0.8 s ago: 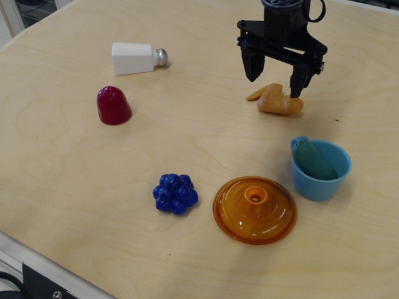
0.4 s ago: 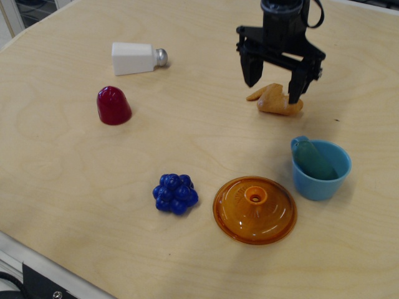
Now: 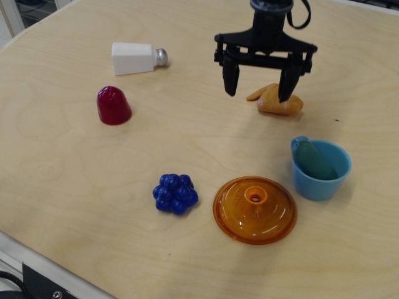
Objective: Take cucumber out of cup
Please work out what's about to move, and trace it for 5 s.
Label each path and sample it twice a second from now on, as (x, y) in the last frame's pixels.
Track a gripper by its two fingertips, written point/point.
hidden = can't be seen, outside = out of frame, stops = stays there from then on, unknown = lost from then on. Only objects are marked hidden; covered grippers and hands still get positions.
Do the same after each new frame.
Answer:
green toy cucumber: (315, 163) (315, 163) (315, 163) (315, 163) (315, 163) (314, 161) (316, 155) (320, 141) (296, 104) (259, 95) (222, 115)
black robot gripper: (232, 95)/(282, 102) (256, 119)/(308, 116) (266, 144)/(318, 139) (274, 157)/(325, 152) (281, 160)/(333, 156) (291, 158)/(330, 155) (302, 150)/(327, 148) (305, 132)/(331, 130) (280, 97)/(306, 92) (243, 89)/(268, 82) (206, 108)/(228, 102)

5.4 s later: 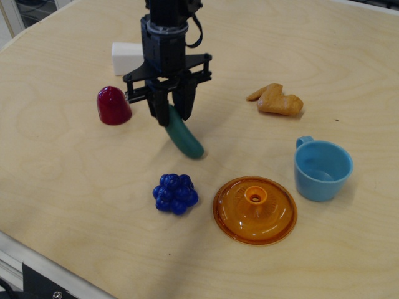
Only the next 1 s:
green toy cucumber: (181, 133) (168, 146) (166, 152)
black robot gripper: (165, 126)/(185, 120) (154, 137)/(172, 132) (147, 143)/(171, 137)

